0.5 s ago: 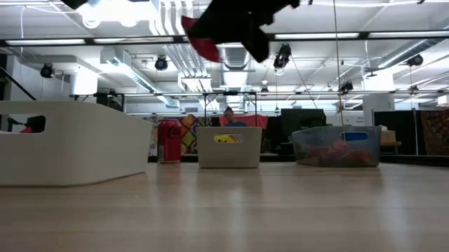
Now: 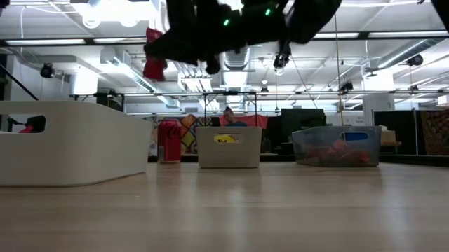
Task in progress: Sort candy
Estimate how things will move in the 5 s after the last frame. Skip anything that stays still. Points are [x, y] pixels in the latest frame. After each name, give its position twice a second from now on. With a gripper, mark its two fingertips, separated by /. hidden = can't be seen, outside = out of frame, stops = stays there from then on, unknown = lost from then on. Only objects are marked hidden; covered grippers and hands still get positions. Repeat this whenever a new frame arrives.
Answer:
robot's left gripper: outside outside outside outside outside [92, 2]/outside [90, 5]/[85, 1] [93, 18]/[87, 14] [95, 35]/[89, 31] [94, 62]/[89, 56] [97, 62]/[93, 56]
robot's right gripper: [151, 48]/[153, 49] [125, 83]/[127, 84] [122, 87]/[136, 91] [171, 53]/[177, 59] [228, 44]/[230, 50] [267, 39]/[266, 46] [301, 40]/[299, 47] [326, 45]/[323, 53] [341, 47]/[335, 54] [366, 31]/[352, 40] [363, 41]/[350, 49]

